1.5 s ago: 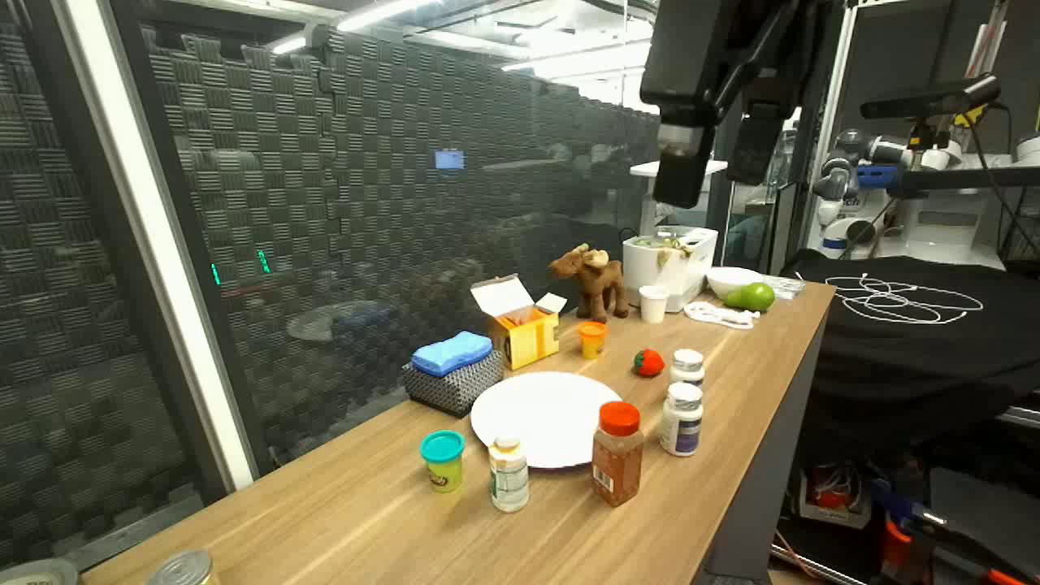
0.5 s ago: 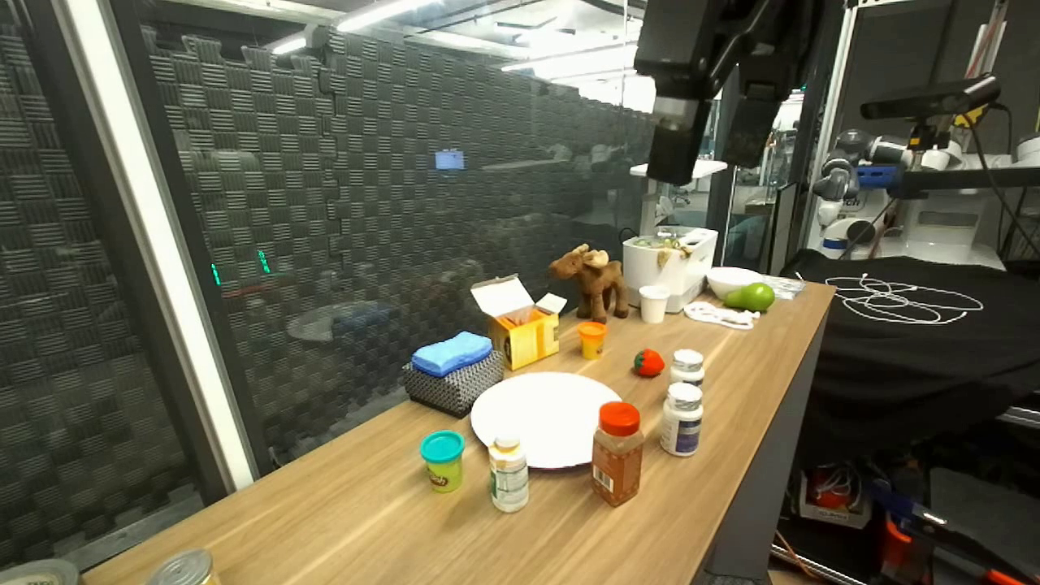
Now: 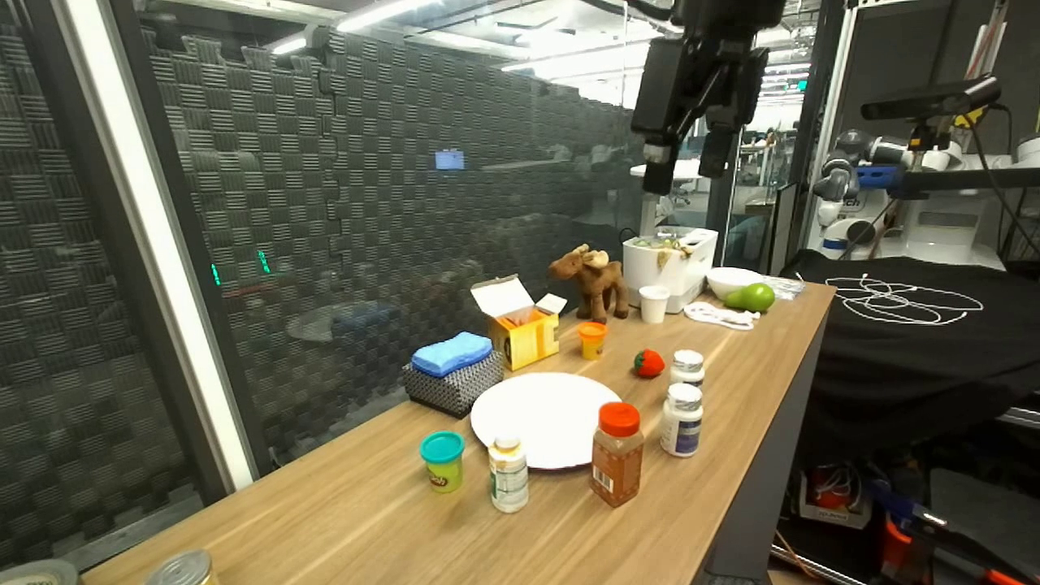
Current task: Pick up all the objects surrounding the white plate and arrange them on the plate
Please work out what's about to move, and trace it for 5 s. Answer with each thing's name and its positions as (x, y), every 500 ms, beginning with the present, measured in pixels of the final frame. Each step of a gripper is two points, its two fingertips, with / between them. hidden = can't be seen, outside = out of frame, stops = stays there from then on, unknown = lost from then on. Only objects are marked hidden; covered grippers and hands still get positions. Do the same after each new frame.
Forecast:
small yellow tub with orange lid: (591, 340) (591, 340) (591, 340) (591, 340) (591, 340) (591, 340) (591, 340) (589, 340) (582, 340) (574, 340) (566, 343)
gripper: (707, 173)/(658, 189) (668, 246)/(629, 261) (633, 292)/(596, 309) (626, 312)/(591, 331) (622, 321)/(588, 340) (621, 325)/(586, 343) (617, 332)/(584, 348) (605, 332)/(586, 341) (604, 331)/(585, 340) (602, 314)/(582, 324) (582, 332)/(561, 346)

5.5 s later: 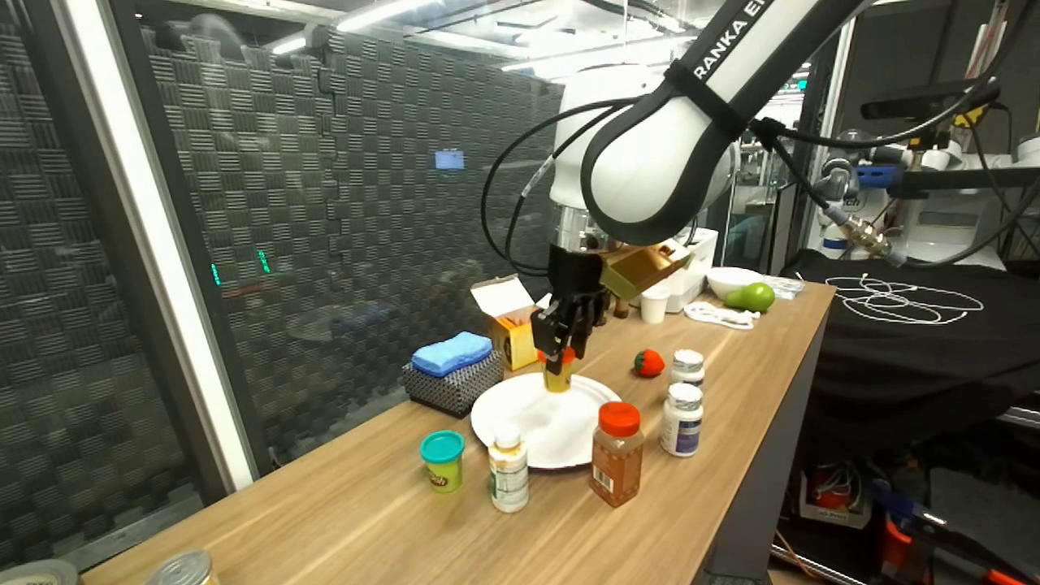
small yellow tub with orange lid: (557, 369) (553, 372) (546, 385) (544, 393) stops
gripper: (575, 357)/(555, 371) (572, 362)/(552, 375) (563, 370)/(543, 383) (562, 381)/(540, 395) (555, 354)/(517, 377) (577, 305)/(539, 326) (616, 296)/(579, 317) (627, 303)/(589, 324) (662, 314)/(621, 331) (673, 328)/(630, 342) (679, 350)/(635, 362)

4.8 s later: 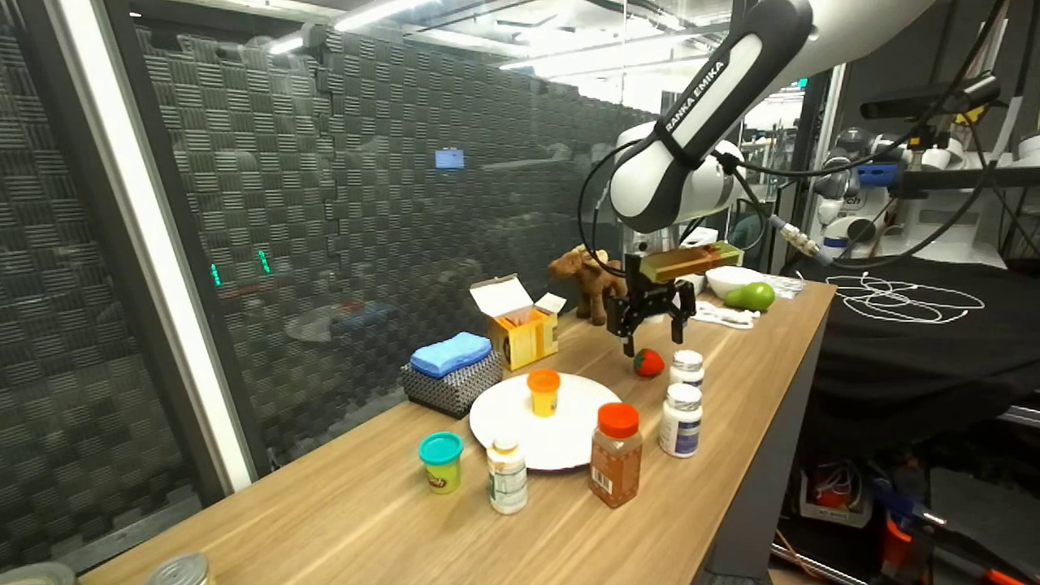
red toy strawberry: (648, 362) (648, 362) (651, 362) (643, 353) (608, 354) (589, 376) (580, 385) stops
gripper: (677, 343)/(633, 356) (675, 354)/(638, 364) (666, 360)/(643, 365) (657, 353)/(634, 358) (620, 344)/(596, 349) (602, 374)/(579, 381) (595, 373)/(568, 383) (594, 352)/(555, 366) (622, 328)/(581, 340) (686, 323)/(642, 336) (719, 343)/(674, 357)

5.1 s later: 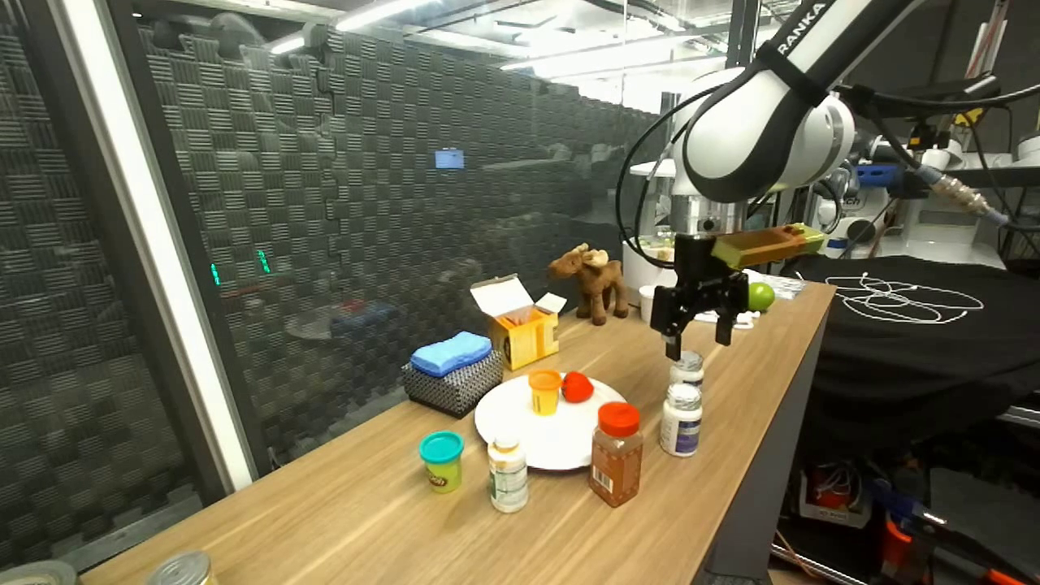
white pill bottle with purple label: (686, 379) (686, 379) (685, 378) (684, 376) (682, 375) (664, 351) (645, 334) (618, 361) (604, 378) (600, 385) (596, 392)
gripper: (722, 345)/(677, 360) (726, 360)/(691, 372) (708, 368)/(690, 375) (711, 353)/(672, 370) (701, 357)/(674, 368) (691, 346)/(671, 355) (657, 313)/(638, 323) (629, 331)/(611, 344) (605, 369)/(590, 382) (605, 378)/(590, 390) (613, 366)/(590, 385)

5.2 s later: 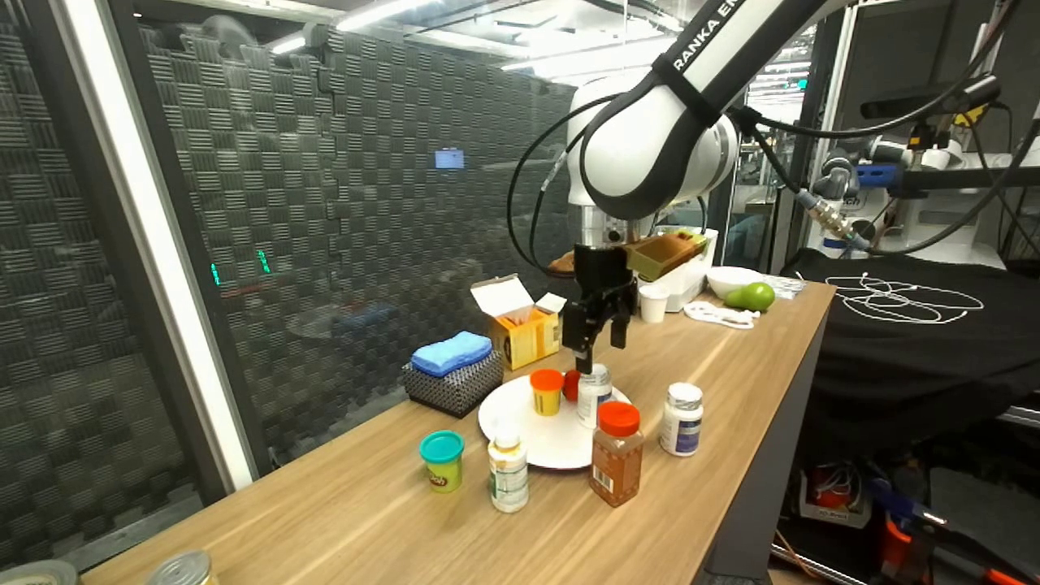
white pill bottle with purple label: (681, 419) (681, 419) (681, 419) (681, 419) (674, 394) (658, 332) (635, 278) (577, 290) (533, 335) (530, 370) (528, 406)
gripper: (617, 349)/(587, 373) (657, 329)/(620, 354) (702, 370)/(667, 399) (708, 382)/(674, 411) (700, 398)/(684, 412) (698, 364)/(679, 378) (655, 254)/(635, 267) (591, 270)/(571, 282) (548, 316)/(530, 329) (544, 369)/(528, 383) (542, 383)/(527, 398)

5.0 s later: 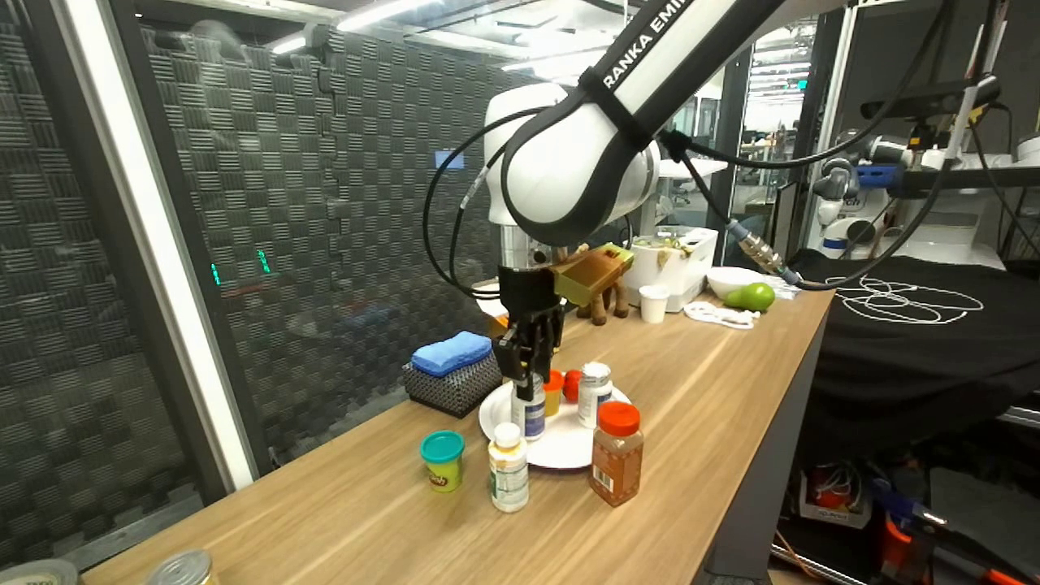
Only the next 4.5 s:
gripper: (542, 383)/(527, 398) (539, 376)/(524, 392) (540, 369)/(517, 394) (561, 324)/(524, 353) (635, 348)/(590, 377) (654, 381)/(604, 409) (657, 396)/(605, 423) (657, 417)/(612, 444) (639, 427)/(614, 442) (635, 414)/(612, 432)

